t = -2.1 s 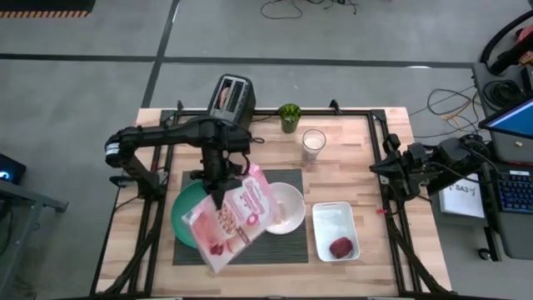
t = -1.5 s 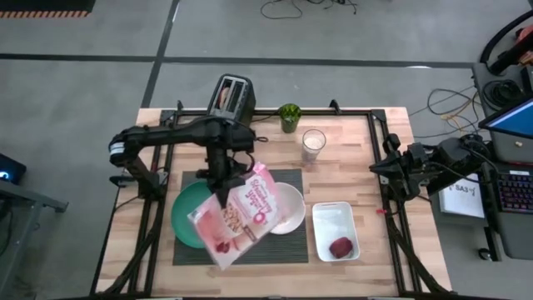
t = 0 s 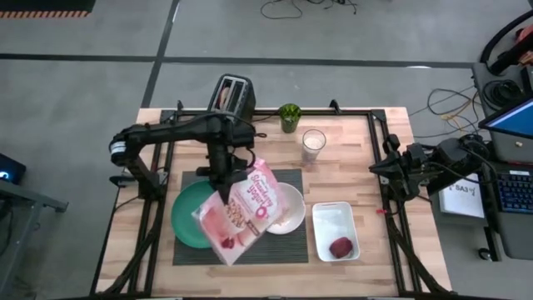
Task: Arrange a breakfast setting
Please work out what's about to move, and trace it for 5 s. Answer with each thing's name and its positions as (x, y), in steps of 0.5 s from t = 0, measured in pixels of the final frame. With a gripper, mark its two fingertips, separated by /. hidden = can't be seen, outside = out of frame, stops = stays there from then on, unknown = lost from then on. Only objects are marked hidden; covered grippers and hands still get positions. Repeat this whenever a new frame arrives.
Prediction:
robot's right gripper: (369, 170)/(369, 169) (369, 170)/(369, 169) (369, 170)/(369, 169) (369, 170)/(369, 169) (369, 170)/(369, 169) (369, 170)/(369, 169) (369, 169)/(369, 168) (369, 170)/(369, 169) (369, 169)/(369, 168) (357, 173)/(357, 172) (357, 172)/(357, 171)

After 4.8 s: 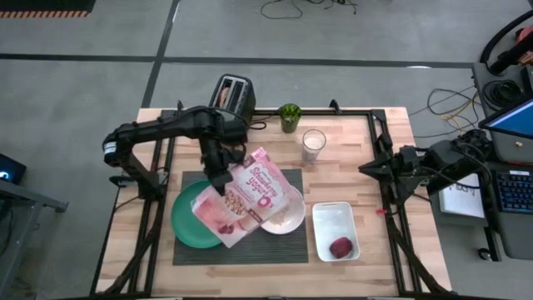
pink strawberry yogurt cereal bag: (242, 197) (234, 210) (232, 213) (242, 209) stops
robot's left gripper: (223, 195)/(223, 195) (221, 202)/(221, 202) (221, 202)/(221, 202) (233, 197)/(233, 197) (234, 201)/(234, 201) (231, 201)/(231, 201) stops
robot's right gripper: (357, 171)/(357, 170) (360, 172)/(360, 171) (366, 171)/(366, 170) (370, 169)/(370, 168) stops

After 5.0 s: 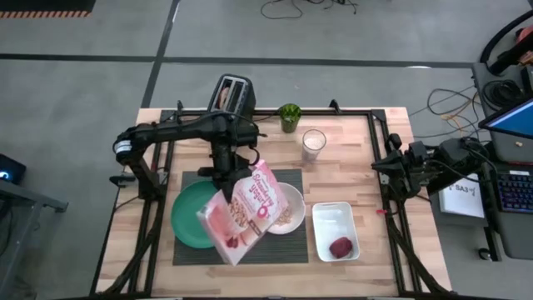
pink strawberry yogurt cereal bag: (243, 211) (241, 218) (241, 215) (241, 215) (244, 212) (244, 211) (244, 211) (244, 211) (246, 205) (247, 193) (252, 182)
robot's left gripper: (228, 204)/(228, 204) (228, 208)/(228, 208) (227, 206)/(227, 206) (226, 208)/(226, 208) (227, 206)/(227, 206) (229, 205)/(229, 205) (229, 203)/(229, 203) (228, 203)/(228, 203) (228, 200)/(228, 200) (224, 191)/(224, 191) (227, 183)/(227, 183)
robot's right gripper: (372, 167)/(371, 166) (372, 167)/(371, 166) (372, 167)/(371, 166) (372, 167)/(371, 166) (372, 167)/(371, 166) (372, 167)/(371, 166) (372, 167)/(371, 166) (372, 167)/(371, 166) (372, 167)/(371, 166) (370, 159)/(370, 158) (372, 153)/(372, 152)

